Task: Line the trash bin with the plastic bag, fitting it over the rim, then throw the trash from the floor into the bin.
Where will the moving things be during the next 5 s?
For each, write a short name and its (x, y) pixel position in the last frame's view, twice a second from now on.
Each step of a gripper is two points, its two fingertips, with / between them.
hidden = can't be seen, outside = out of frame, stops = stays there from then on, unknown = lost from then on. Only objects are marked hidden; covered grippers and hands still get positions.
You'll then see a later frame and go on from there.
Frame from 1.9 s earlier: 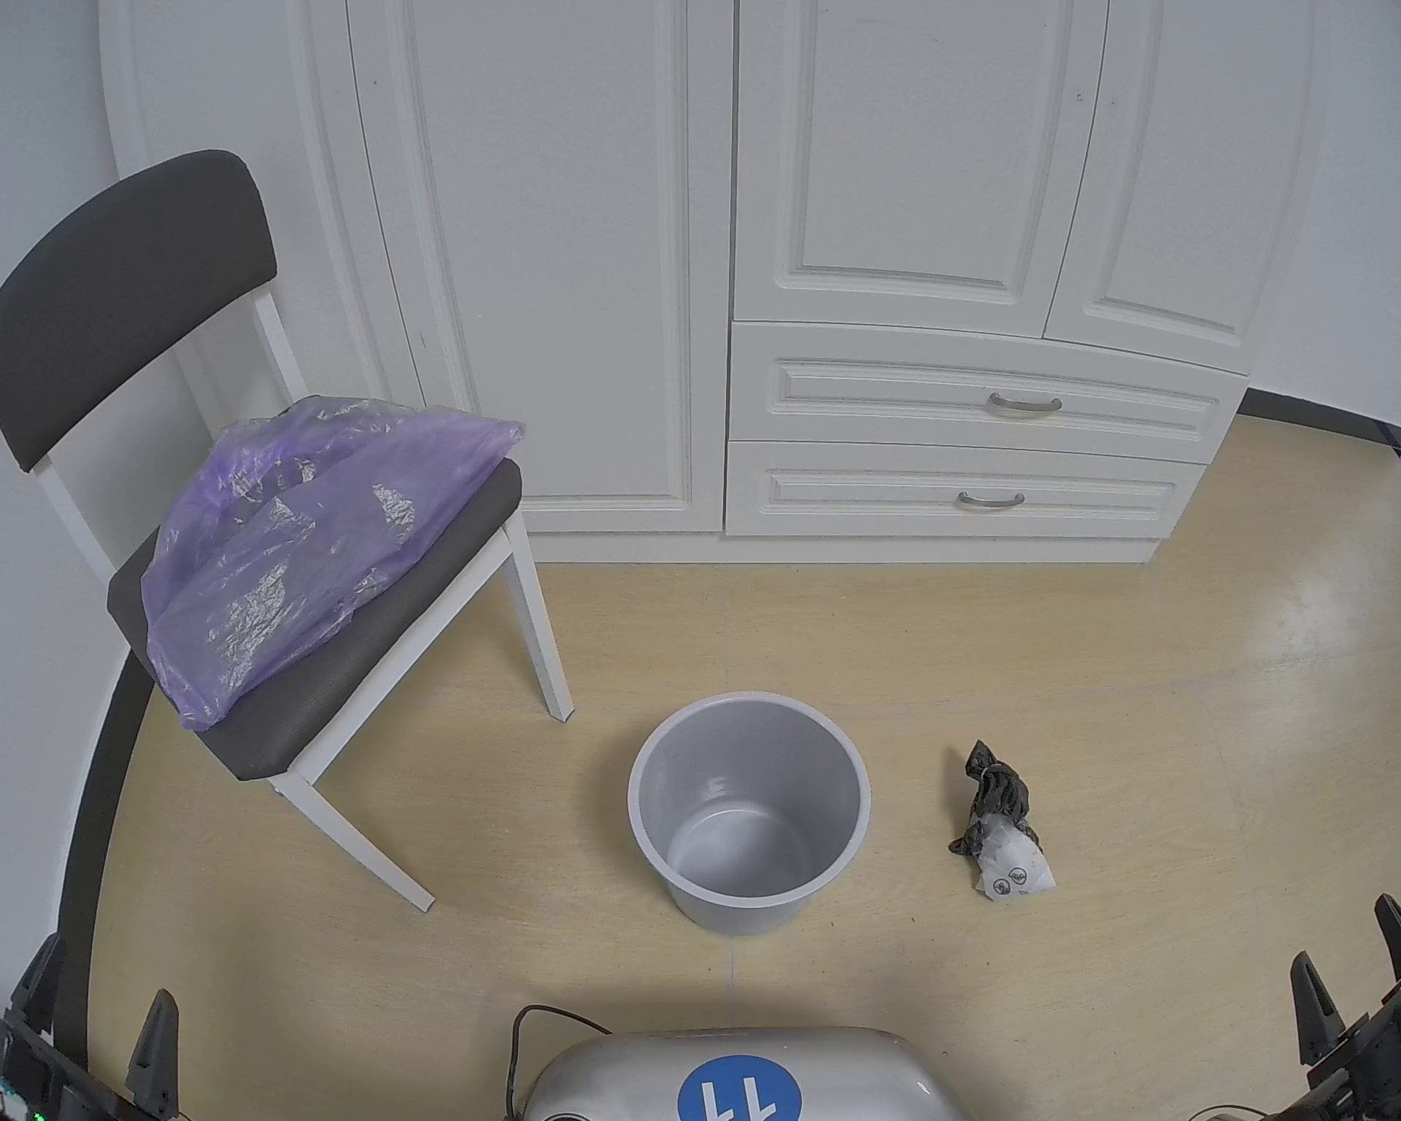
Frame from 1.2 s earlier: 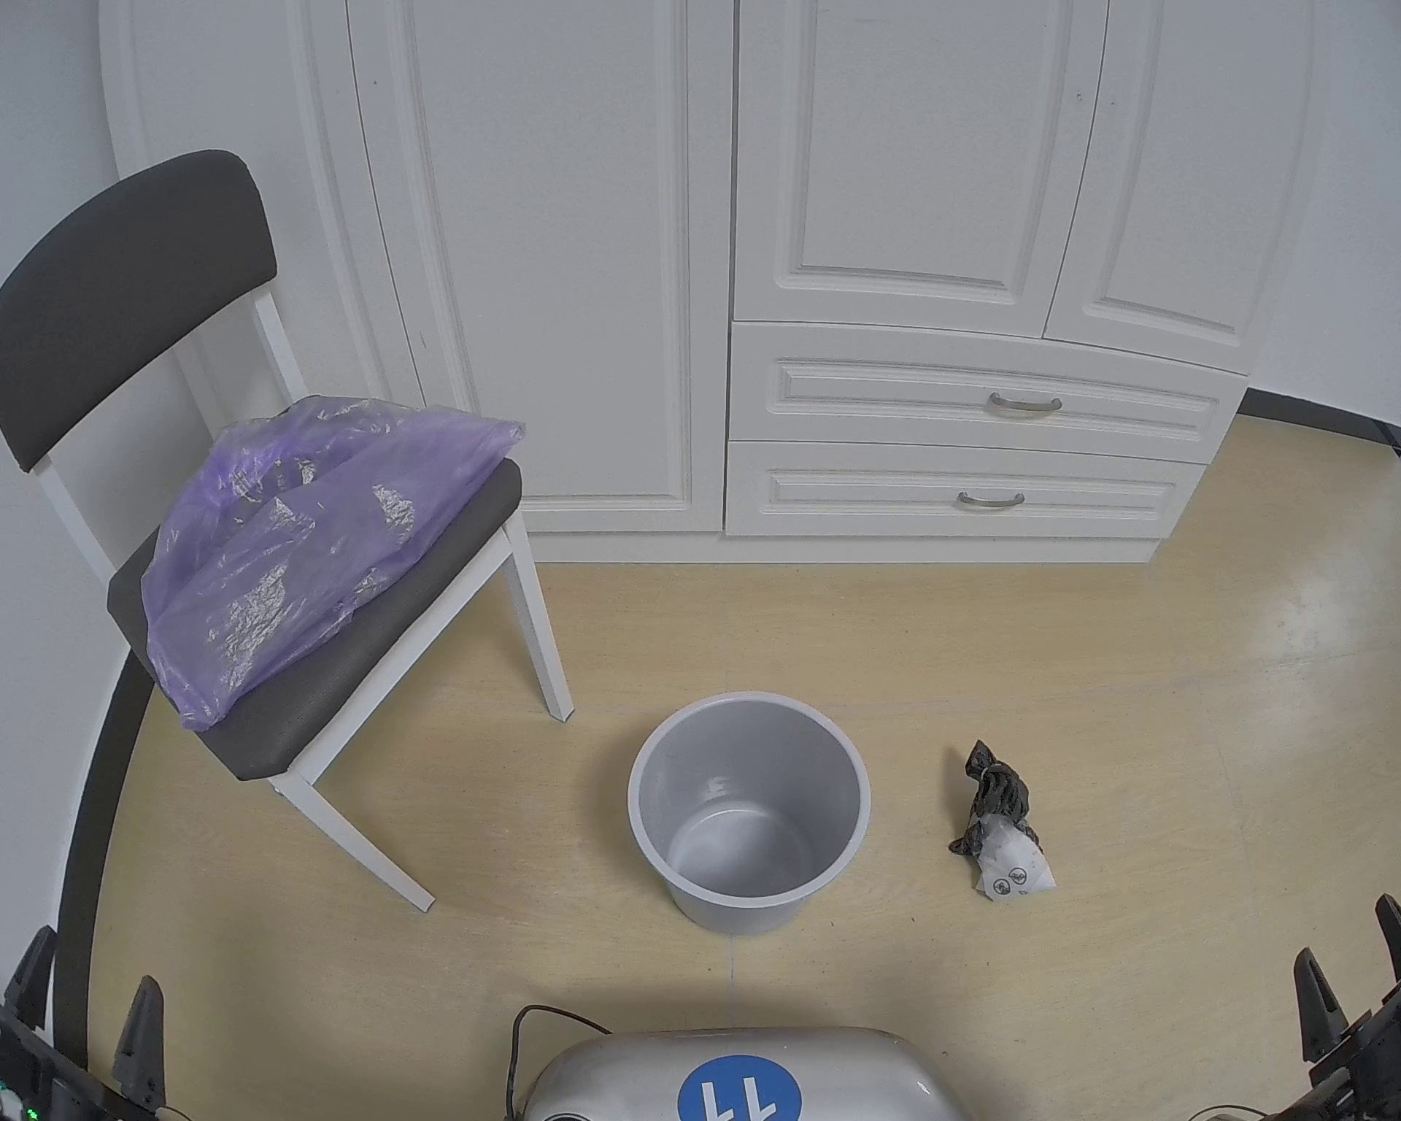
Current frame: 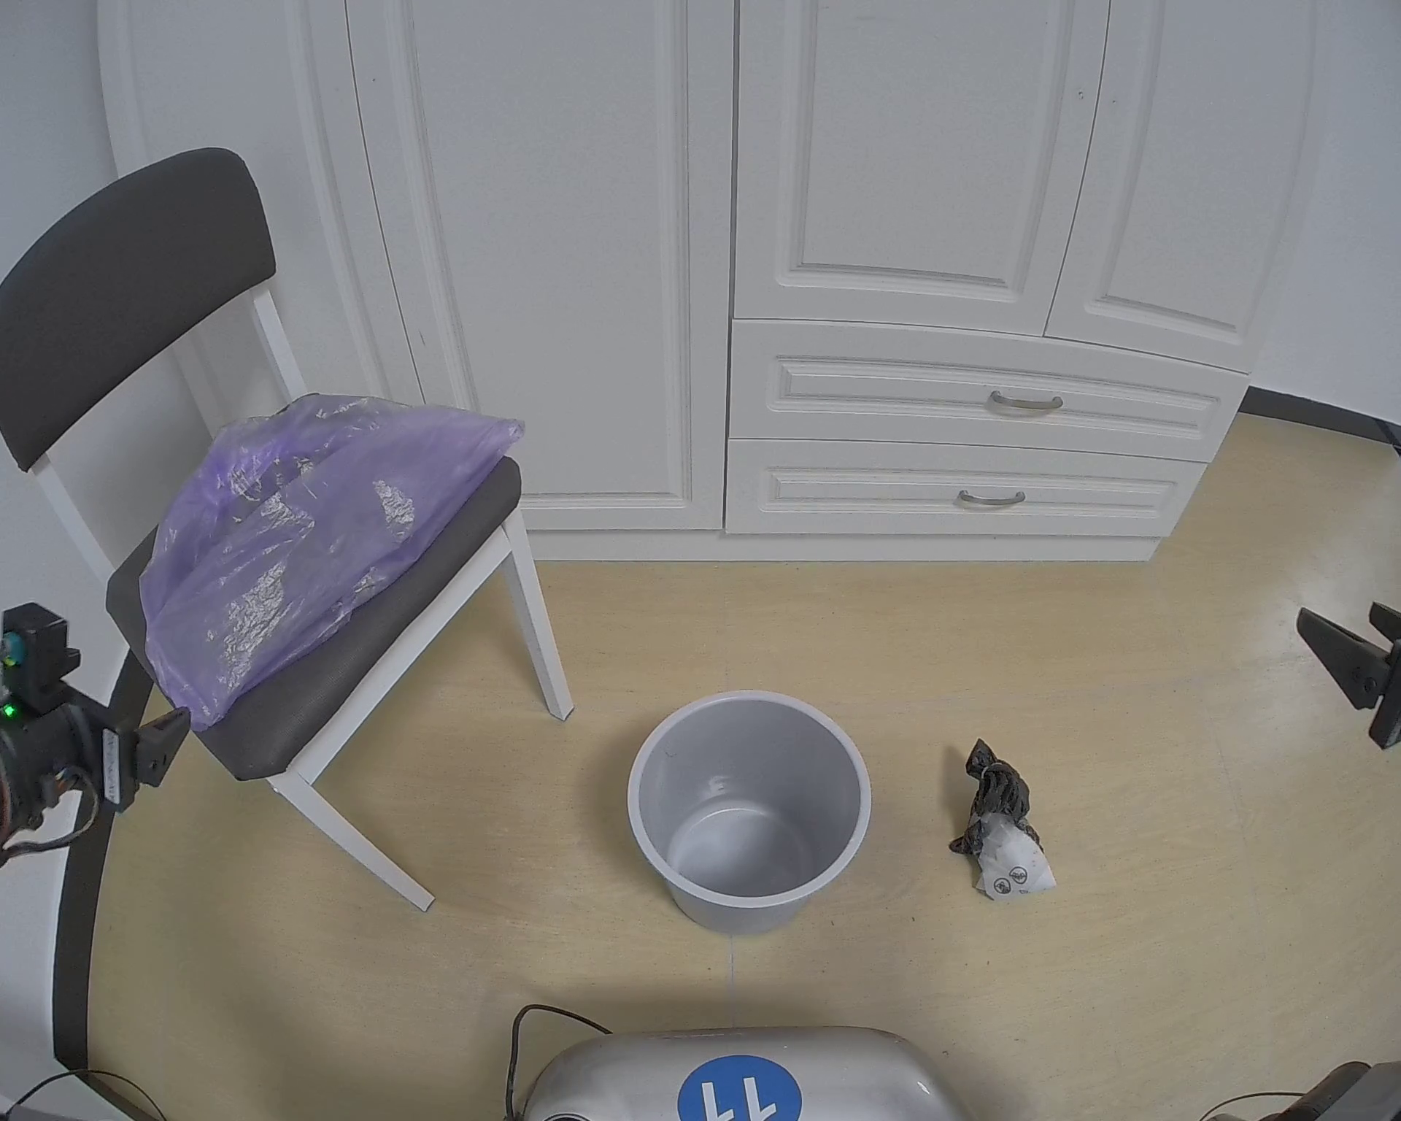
purple plastic bag: (304, 532) (304, 532) (304, 530) (308, 523) (309, 528) (320, 528) (322, 528) (322, 528) (321, 524) (316, 509) (312, 504)
robot's left gripper: (78, 660)/(182, 714) (136, 654)/(229, 712) (149, 622)/(239, 677) (130, 568)/(221, 618) (158, 595)/(250, 650) (189, 571)/(283, 626) (223, 580)/(326, 646) (272, 561)/(372, 618) (238, 550)/(330, 594) (230, 494)/(325, 534) (223, 520)/(317, 563)
robot's right gripper: (1300, 619)/(1369, 613) (1234, 626)/(1312, 618) (1234, 619)/(1311, 613) (1242, 603)/(1319, 599) (1244, 602)/(1320, 598) (1248, 595)/(1323, 593) (1261, 581)/(1334, 582) (1264, 572)/(1336, 578) stops

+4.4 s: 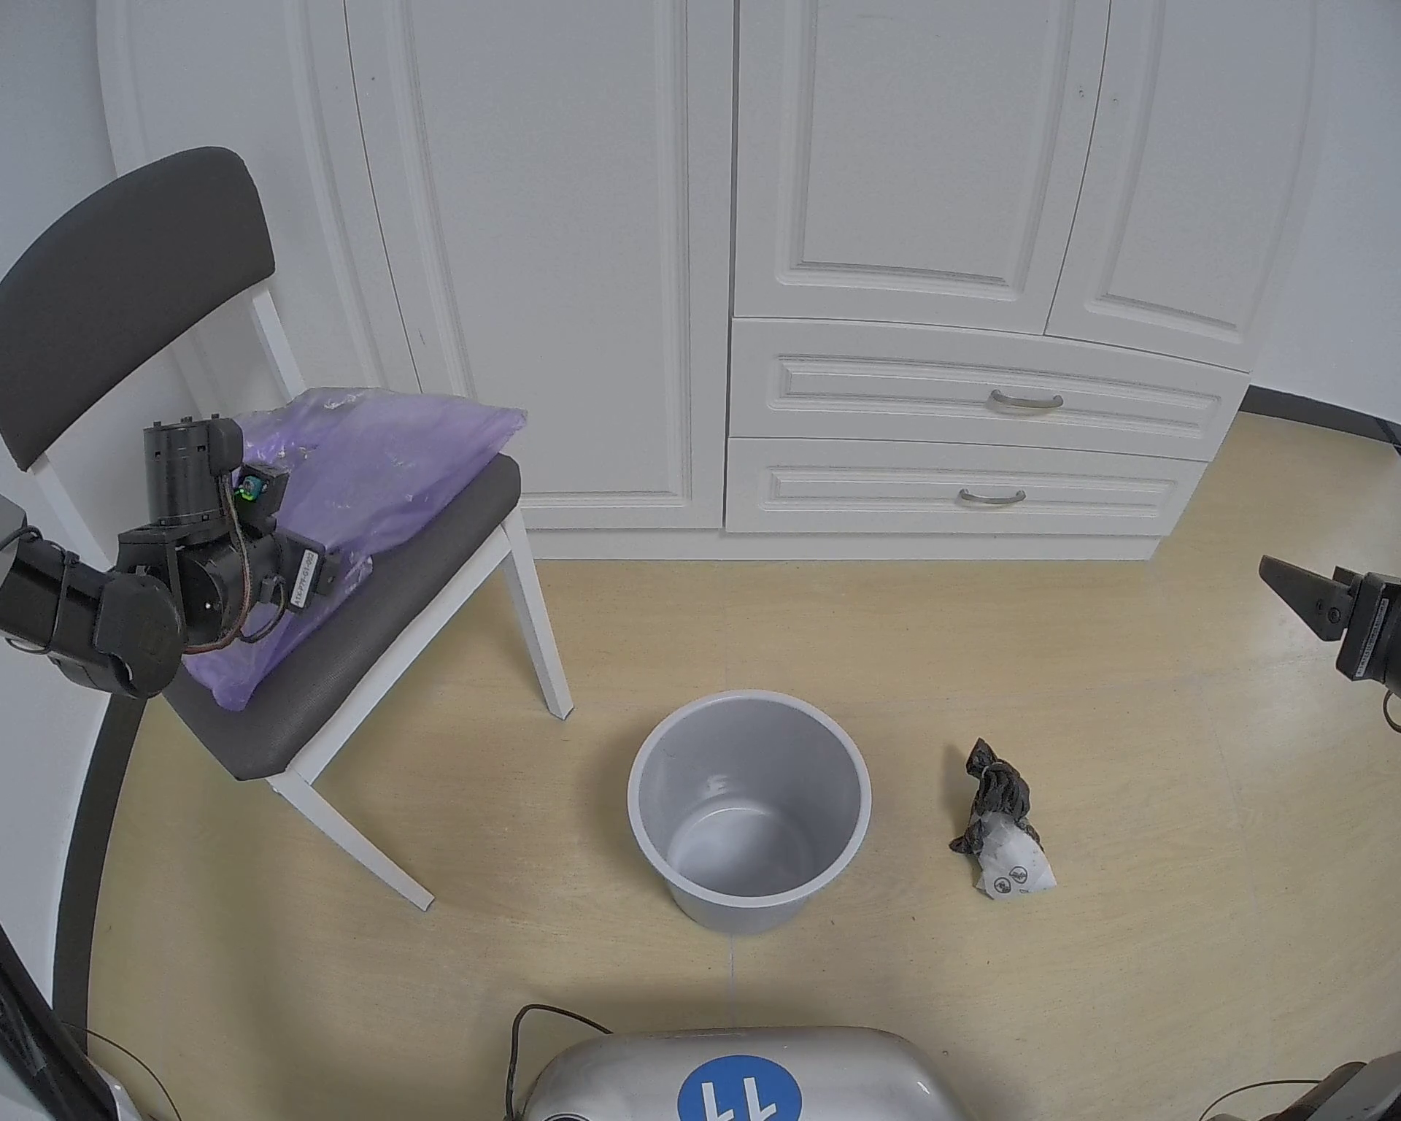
purple plastic bag: (317, 510) (313, 504) (311, 504) (316, 510) (320, 512) (319, 510) (318, 509) (330, 518) (361, 545) (392, 571) (400, 630)
robot's left gripper: (234, 509)/(330, 549) (224, 508)/(318, 551) (207, 530)/(298, 572) (212, 496)/(306, 537) (201, 530)/(293, 570) (197, 495)/(289, 538) (241, 485)/(333, 534) (237, 499)/(325, 546) (294, 521)/(299, 524) (357, 520)/(363, 520) (290, 542)/(296, 540)
robot's right gripper: (1265, 567)/(1335, 577) (1269, 567)/(1337, 576) (1272, 565)/(1339, 573) (1275, 565)/(1341, 572) (1274, 571)/(1338, 576) (1279, 565)/(1343, 571) (1281, 564)/(1344, 569) (1281, 565)/(1344, 570) (1280, 566)/(1343, 571) (1270, 580)/(1333, 579) (1261, 597)/(1325, 591)

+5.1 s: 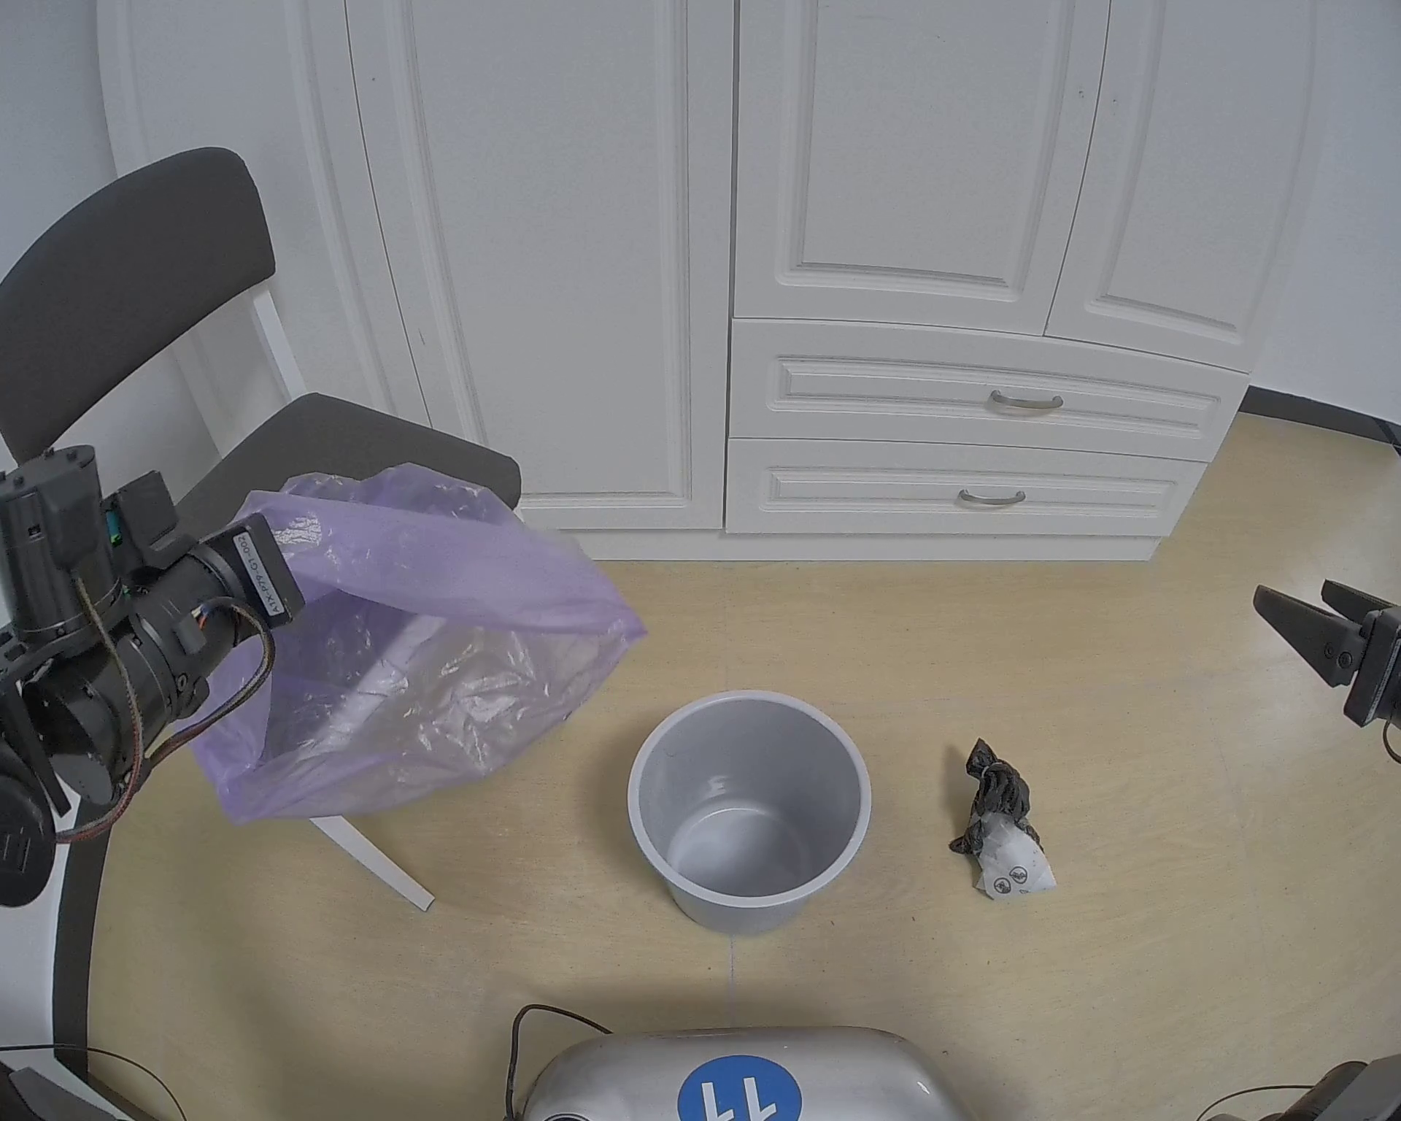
purple plastic bag: (401, 644) (396, 657) (438, 637) (501, 567) (569, 506) (565, 497) (533, 480) (537, 494) (545, 515) (530, 526) (545, 513)
robot's left gripper: (278, 530)/(284, 528) (324, 465)/(330, 462) (385, 409)/(392, 406) (383, 278)/(390, 273) (394, 190)/(401, 183) (386, 155)/(393, 147) (397, 140)/(405, 132) (418, 163)/(426, 155) (384, 119)/(391, 110) (435, 83)/(443, 73) (430, 73)/(438, 63)
robot's right gripper: (1259, 598)/(1323, 592) (1183, 664)/(1260, 644) (977, 781)/(1077, 740) (769, 912)/(892, 849) (695, 898)/(816, 853) (671, 830)/(780, 830) (705, 734)/(808, 753) (779, 624)/(868, 664) (793, 617)/(867, 666) (690, 757)/(778, 785) (672, 797)/(765, 815)

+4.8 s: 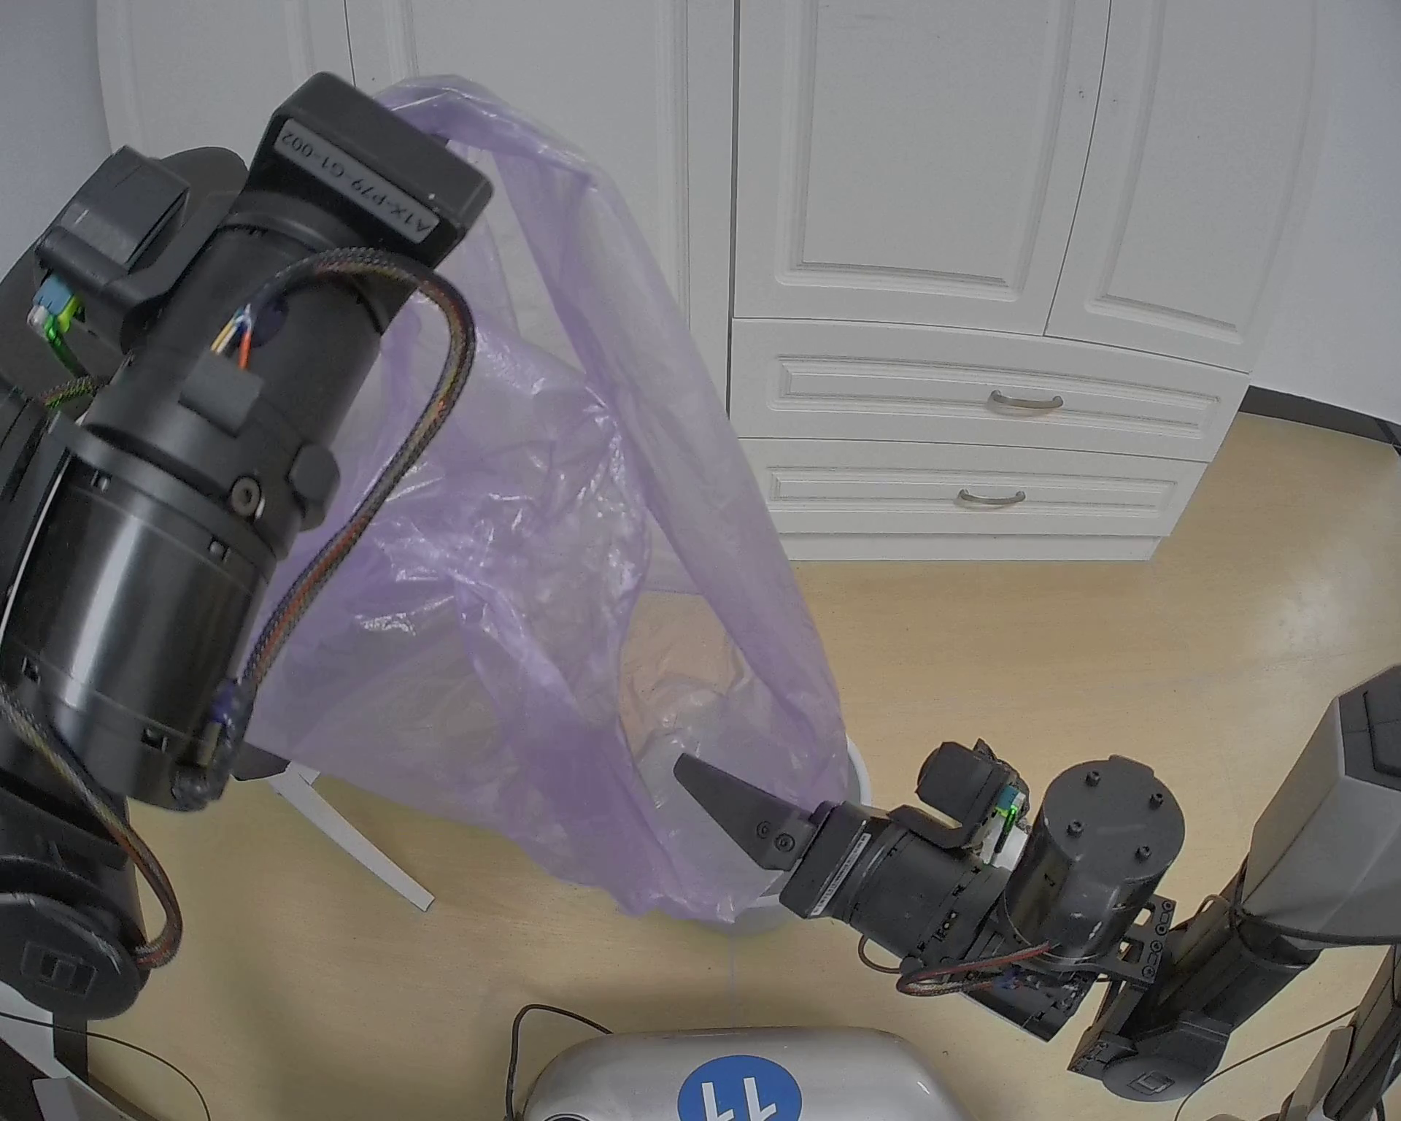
purple plastic bag: (541, 536) (552, 478) (556, 445) (555, 451) (558, 458) (539, 441) (512, 421) (503, 413) (504, 423) (511, 441) (543, 438)
robot's left gripper: (447, 96)/(455, 87) (395, 41)/(402, 31) (405, 22)/(413, 11) (448, 0)/outside (454, 0)/outside outside outside outside outside outside outside
robot's right gripper: (686, 766)/(776, 790) (698, 757)/(787, 784) (721, 702)/(808, 737) (681, 726)/(775, 759) (674, 735)/(768, 767) (659, 776)/(753, 802) (685, 746)/(775, 777) (698, 736)/(789, 767) (683, 771)/(778, 793) (640, 841)/(745, 843) (646, 802)/(749, 814)

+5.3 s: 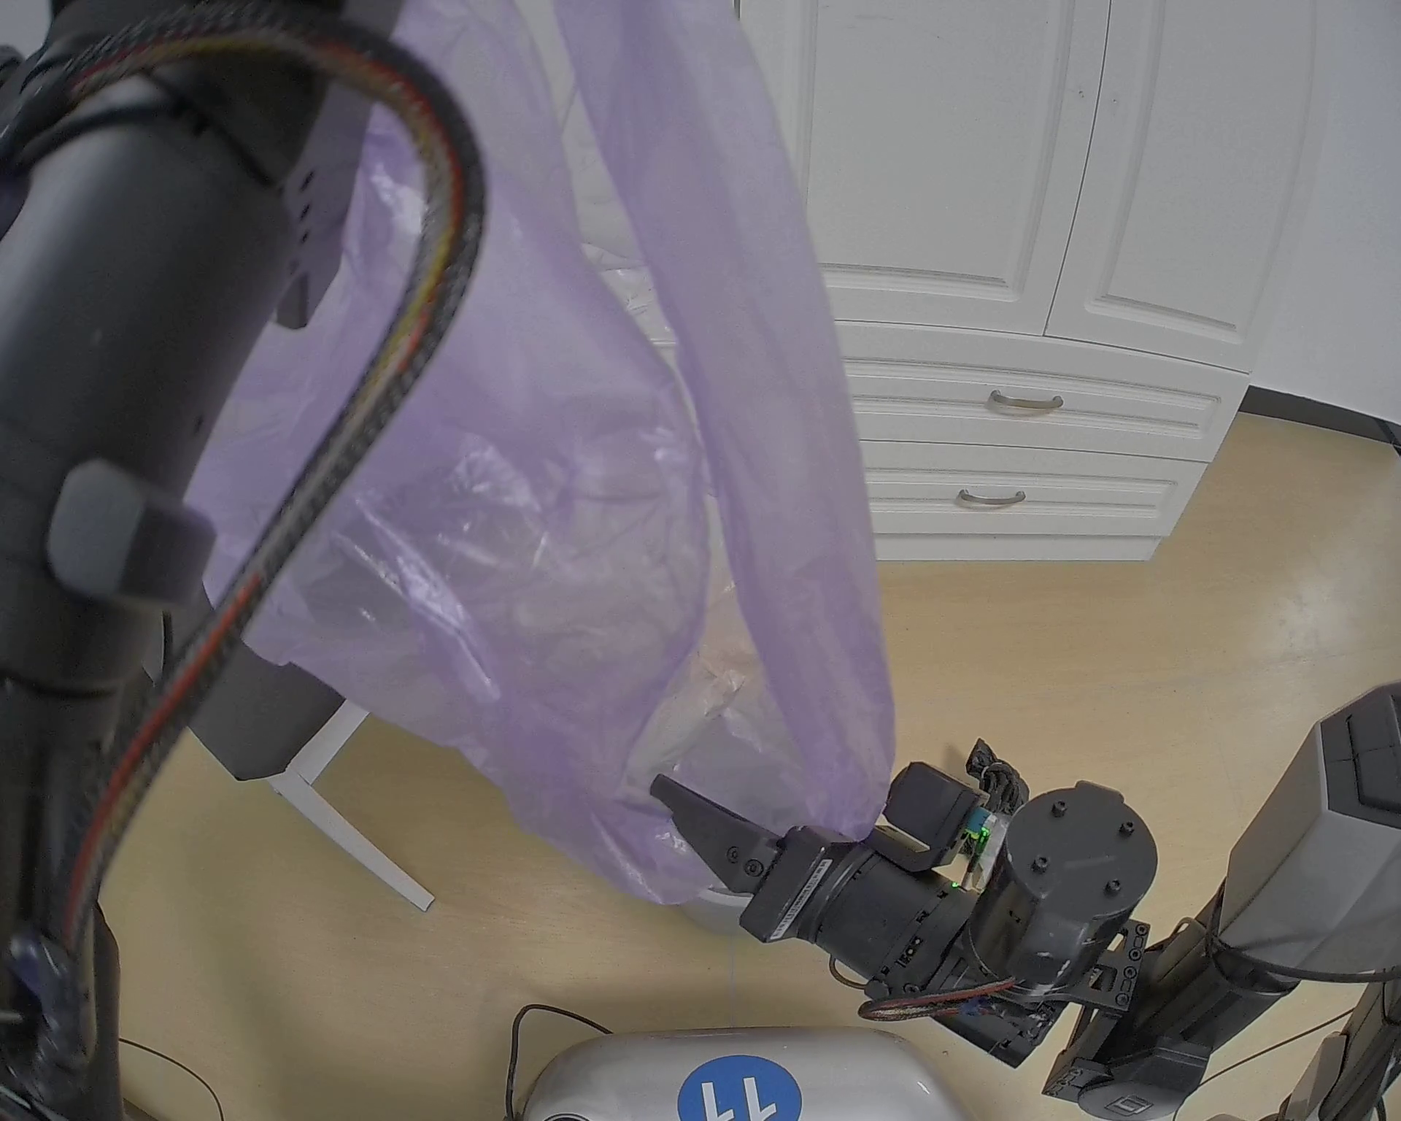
purple plastic bag: (569, 429) (665, 496) (744, 578) (788, 655) (816, 705) (809, 715) (788, 729) stops
robot's left gripper: outside outside (571, 351)/(582, 348) (603, 551)/(612, 551) (563, 598)/(570, 597) (553, 610)/(560, 609) (542, 609)/(549, 609) (518, 625)/(525, 625) (513, 623)/(519, 623) (499, 632)/(505, 632) (517, 608)/(524, 608)
robot's right gripper: (661, 787)/(742, 799) (755, 726)/(760, 727) (865, 683)/(870, 684) (1004, 782)/(1009, 781) (1063, 770)/(1068, 769) (1063, 791)/(1069, 789) (1025, 788)/(1031, 786) (1052, 756)/(1058, 755) (1067, 754)/(1073, 753) (1074, 771)/(1079, 769) (1062, 754)/(1068, 753)

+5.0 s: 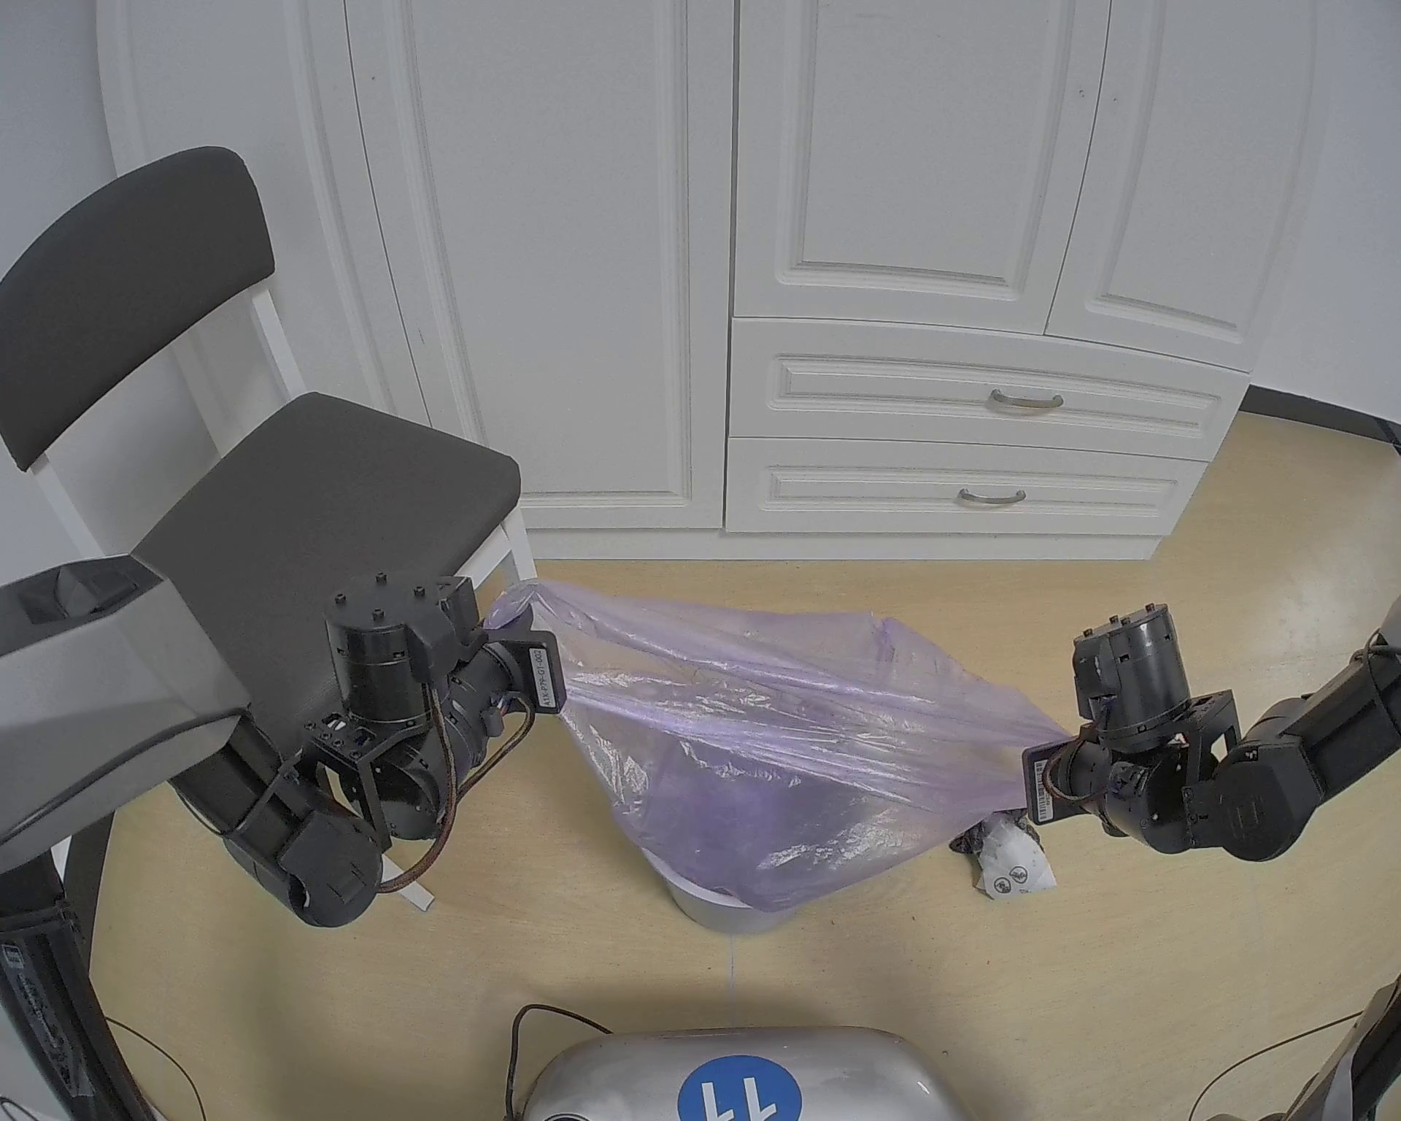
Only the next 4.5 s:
purple plastic bag: (779, 733) (775, 734) (769, 735) (752, 746) (737, 743) (740, 742) (763, 751) (779, 760) (776, 765) (767, 769)
robot's left gripper: (520, 609)/(527, 609) (569, 611)/(576, 612) (585, 630)/(592, 631) (572, 636)/(578, 636) (561, 615)/(566, 614) (568, 602)/(574, 601) (615, 615)/(621, 614) (624, 648)/(629, 647) (634, 653)/(639, 652) (604, 695)/(609, 694)
robot's right gripper: (1060, 754)/(1066, 753) (997, 733)/(1003, 731) (957, 760)/(962, 758) (918, 805)/(923, 805) (893, 802)/(898, 802) (892, 816)/(897, 817) (942, 798)/(947, 798) (961, 774)/(966, 775) (940, 770)/(945, 770) (929, 780)/(933, 781)

